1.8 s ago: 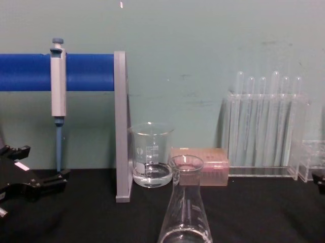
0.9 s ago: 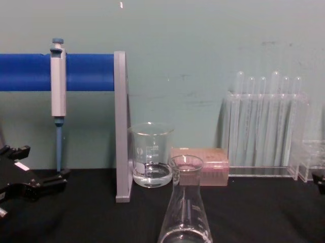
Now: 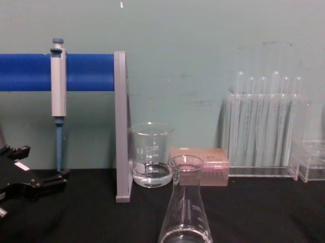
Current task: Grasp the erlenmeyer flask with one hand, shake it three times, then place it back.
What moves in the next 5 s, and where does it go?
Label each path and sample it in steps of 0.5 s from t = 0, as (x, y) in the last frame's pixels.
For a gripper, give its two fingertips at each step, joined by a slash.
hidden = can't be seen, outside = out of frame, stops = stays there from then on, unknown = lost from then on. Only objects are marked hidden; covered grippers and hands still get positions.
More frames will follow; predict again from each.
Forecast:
robot's right gripper: outside outside (314, 222)/outside (266, 227)/(295, 189) (234, 215)/(262, 181) (213, 204)/(240, 173) (199, 198)/(224, 170) (183, 195)/(208, 168) (174, 190)/(199, 164) (168, 188)/(193, 163) (167, 189)/(193, 163)

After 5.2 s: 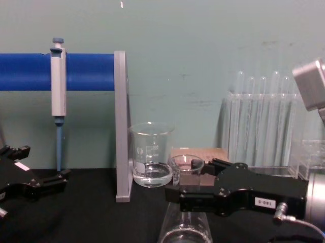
glass erlenmeyer flask: (185, 218) (185, 218) (185, 218) (185, 218) (185, 218) (183, 214) (197, 170) (220, 149) (218, 150) (217, 151) (215, 152)
robot's right gripper: (167, 189)/(193, 164) (167, 189)/(193, 163) (170, 185)/(189, 166) (174, 181)/(186, 170) (174, 181)/(186, 170) (174, 175)/(186, 164) (191, 124)/(205, 116) (215, 103)/(230, 96) (222, 102)/(237, 96) (224, 103)/(240, 96) (210, 105)/(225, 98)

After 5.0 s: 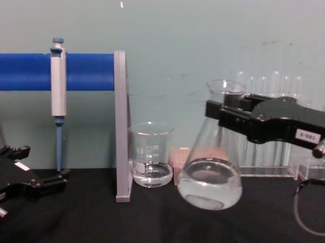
glass erlenmeyer flask: (215, 152) (168, 162) (116, 179) (138, 167) (212, 145) (278, 136) (288, 137) (243, 146) (170, 161) (144, 167) (166, 157)
robot's right gripper: (210, 105)/(225, 98) (158, 112)/(174, 103) (104, 123)/(121, 112) (130, 114)/(147, 104) (209, 96)/(225, 90) (280, 92)/(297, 86) (295, 92)/(312, 87) (245, 99)/(261, 93) (156, 109)/(174, 100) (130, 115)/(148, 104) (152, 108)/(169, 99)

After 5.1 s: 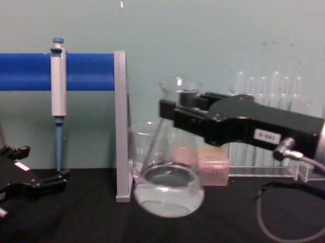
glass erlenmeyer flask: (173, 154) (251, 143) (314, 134) (311, 136) (270, 144) (230, 153) (200, 175) (198, 188) (196, 200) (194, 211) (194, 216)
robot's right gripper: (165, 105)/(182, 96) (256, 90)/(272, 84) (318, 90)/outside (314, 91)/outside (267, 96)/(283, 91) (224, 107)/(240, 100) (191, 128)/(207, 121) (187, 149)/(202, 141) (186, 164)/(200, 155) (184, 173)/(198, 164) (183, 179)/(197, 170)

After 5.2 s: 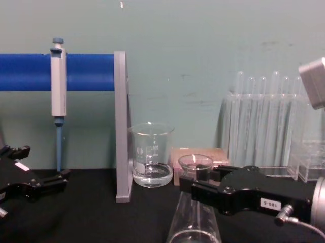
robot's right gripper: (183, 180)/(197, 171) (183, 181)/(197, 172) (183, 182)/(197, 172) (181, 188)/(200, 175) (175, 190)/(206, 169) (175, 189)/(206, 168) (183, 187)/(214, 166) (201, 197)/(231, 174) (245, 184)/(277, 165) (270, 161)/(307, 146) (288, 164)/outside

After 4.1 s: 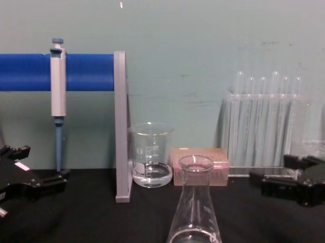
robot's right gripper: (253, 176)/(286, 159) (274, 160)/(311, 145) (290, 166)/outside (296, 179)/outside stops

